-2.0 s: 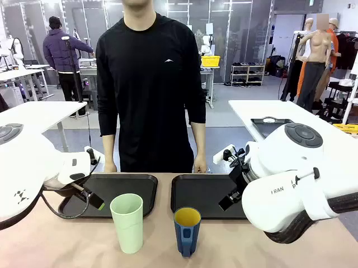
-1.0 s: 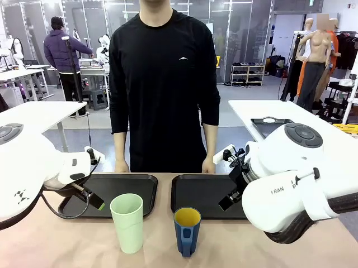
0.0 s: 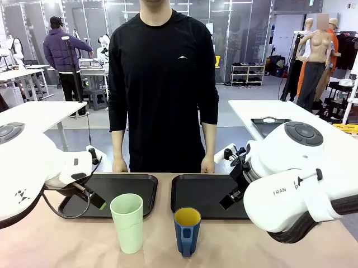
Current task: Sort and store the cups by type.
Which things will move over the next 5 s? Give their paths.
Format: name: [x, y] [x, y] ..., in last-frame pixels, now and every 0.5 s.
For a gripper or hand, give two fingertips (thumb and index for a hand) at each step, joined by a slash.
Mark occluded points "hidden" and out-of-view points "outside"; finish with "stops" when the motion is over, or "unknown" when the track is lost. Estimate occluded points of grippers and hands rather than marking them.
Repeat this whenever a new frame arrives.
hand on the left: [126, 173]/[122, 178] [129, 173]/[124, 178] [129, 173]/[125, 178] [130, 173]/[125, 178] [129, 173]/[125, 178] [130, 173]/[125, 178] [131, 172]/[127, 177] [135, 161]/[129, 167] [140, 137]/[125, 146] [142, 146]/[130, 164] [142, 150]/[130, 170]
hand on the right: [202, 173]/[206, 176] [202, 172]/[206, 176] [202, 172]/[206, 176] [202, 173]/[206, 176] [201, 173]/[206, 176] [200, 173]/[205, 176] [200, 173]/[204, 176] [200, 173]/[204, 176] [201, 171]/[205, 175] [196, 167]/[198, 170] [196, 166]/[198, 169]
robot's left gripper: [103, 205]/[85, 192] [111, 171]/[91, 159] [117, 157]/[95, 148] [117, 157]/[95, 148] [95, 153]/[72, 148] [64, 155]/[41, 157] stops
robot's right gripper: [244, 191]/[225, 205] [248, 163]/[221, 175] [248, 151]/[218, 161] [248, 151]/[218, 161] [263, 150]/[233, 157] [287, 159]/[258, 160] [286, 166]/[259, 165] stops

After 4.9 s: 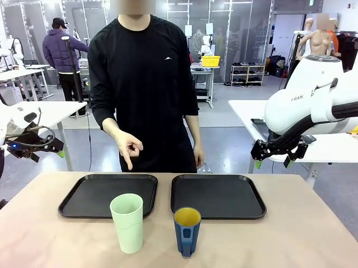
hand on the left: [142, 149]/[131, 169] [142, 153]/[128, 173] [146, 154]/[130, 173] [146, 153]/[130, 172] [145, 152]/[129, 170] [147, 150]/[130, 168] stops
hand on the right: [196, 165]/[198, 169] [196, 169]/[199, 172] [204, 171]/[208, 174] stops
robot's left gripper: [63, 156]/[40, 160] [63, 156]/[40, 160] [62, 172]/[41, 170] [42, 197]/[37, 183] [43, 195]/[35, 182] [40, 206]/[51, 186] [33, 223]/[55, 202] [35, 221]/[56, 199] [60, 218]/[74, 195] [76, 211]/[83, 184] [71, 219]/[82, 196]

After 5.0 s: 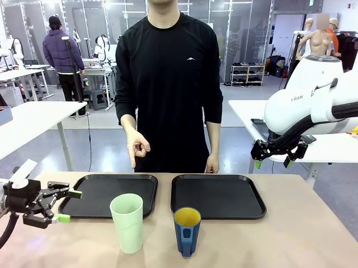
hand on the left: [149, 151]/[133, 168] [151, 151]/[135, 169] [151, 152]/[135, 170] [151, 153]/[136, 171] [152, 153]/[137, 171] stops
robot's left gripper: [71, 219]/[82, 196] [74, 219]/[85, 198] [74, 219]/[85, 198] [79, 224]/[90, 203] [96, 223]/[107, 203] [110, 225]/[121, 206] [118, 233]/[130, 214] [120, 233]/[134, 213] [123, 237]/[138, 217] [124, 241]/[141, 221] [128, 241]/[145, 221]

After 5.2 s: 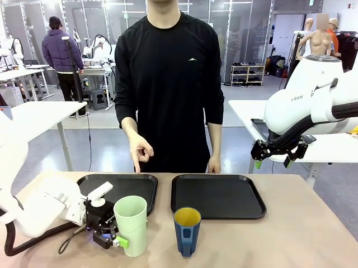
light green cup: [131, 226] [132, 225] [129, 222] [111, 206] [98, 200] stops
hand on the left: [153, 155]/[138, 173] [150, 148]/[140, 157] [145, 148]/[140, 151] [133, 170]/[130, 175] [132, 173]/[129, 178] [132, 175]/[129, 180] [132, 175]/[129, 180] [131, 175]/[128, 180] [130, 174]/[127, 179] [125, 171]/[122, 176] [123, 171]/[120, 176]
hand on the right: [209, 172]/[213, 175] [209, 172]/[213, 175] [207, 172]/[211, 175] [205, 173]/[209, 176] [203, 173]/[208, 176] [202, 173]/[207, 176] [201, 173]/[206, 176] [197, 156]/[202, 160] [187, 98]/[196, 107] [185, 138]/[197, 156] [182, 145]/[195, 165]
robot's left gripper: [130, 244]/[147, 223] [136, 241]/[147, 227] [132, 241]/[147, 223] [112, 223]/[126, 205] [101, 218]/[115, 199] stops

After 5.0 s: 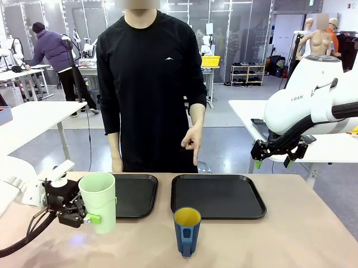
light green cup: [100, 202] [100, 202] [104, 199] [125, 188] [149, 182] [172, 176] [175, 176] [177, 175] [181, 176] [187, 178] [193, 180]
hand on the left: [123, 171]/[120, 176] [126, 173]/[123, 178] [131, 175]/[128, 180] stops
robot's left gripper: [102, 220]/[116, 201] [102, 220]/[116, 201] [104, 218]/[118, 200] [132, 201]/[139, 185] [164, 194]/[168, 179] [179, 187]/[180, 173] [184, 187]/[185, 173] [184, 187]/[185, 173] [188, 185]/[188, 171] [199, 187]/[198, 174] [202, 189]/[200, 176]

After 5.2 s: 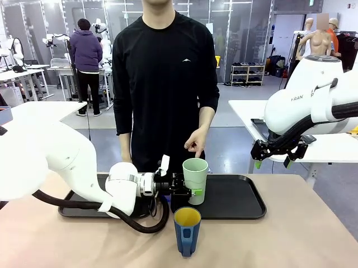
hand on the right: [185, 147]/[196, 167] [186, 147]/[196, 167] [186, 148]/[196, 167] [201, 162]/[206, 169] [202, 166]/[207, 171] [204, 170]/[208, 174] stops
robot's left gripper: [201, 190]/[200, 178] [201, 191]/[200, 179] [200, 193]/[199, 180] [200, 194]/[199, 180] [197, 193]/[196, 179] [188, 195]/[187, 180] [179, 193]/[178, 178] [167, 193]/[166, 178] [138, 208]/[138, 189] [111, 212]/[111, 191] [112, 213]/[113, 191]

